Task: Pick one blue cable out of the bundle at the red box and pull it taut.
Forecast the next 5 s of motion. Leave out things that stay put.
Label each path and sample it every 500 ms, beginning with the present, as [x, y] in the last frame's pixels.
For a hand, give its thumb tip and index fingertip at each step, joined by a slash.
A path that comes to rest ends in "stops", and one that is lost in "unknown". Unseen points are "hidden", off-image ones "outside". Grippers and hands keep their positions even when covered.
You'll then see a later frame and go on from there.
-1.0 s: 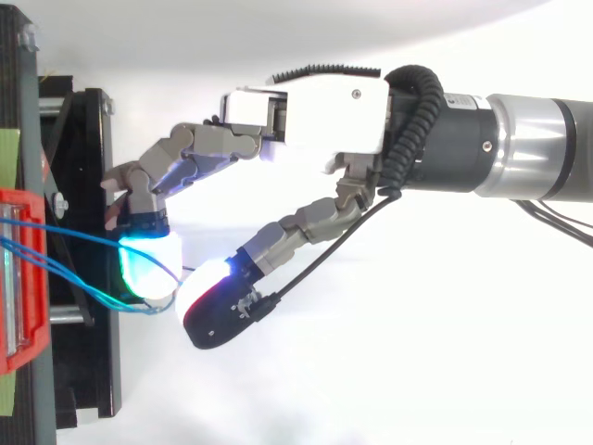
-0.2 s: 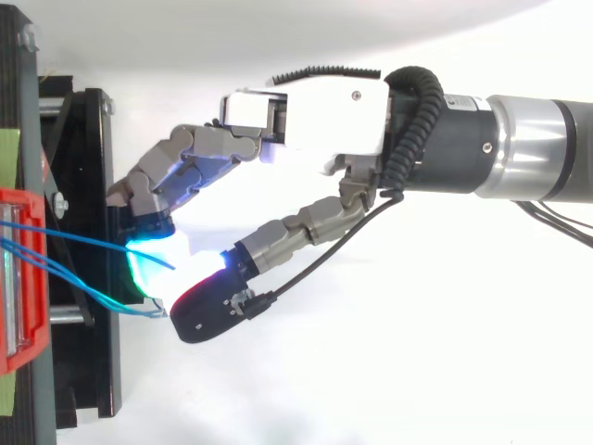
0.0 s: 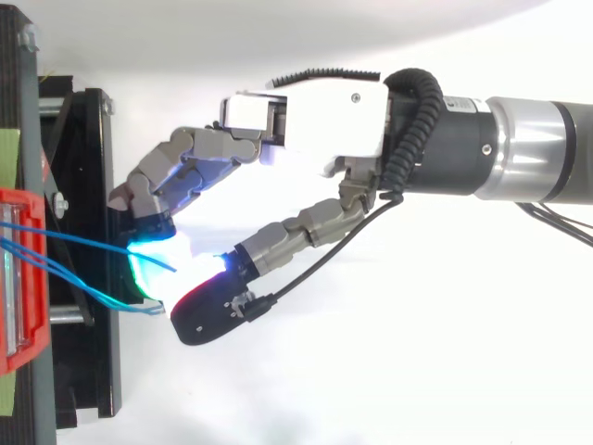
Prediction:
blue cable: [97, 244] [113, 238] [128, 235] [132, 240] stops
robot hand: [174, 318]/[164, 295] [219, 289]/[211, 274] [248, 283]/[245, 268] [261, 291]/[258, 276] [260, 295]/[253, 280] [259, 299]/[249, 284] stops

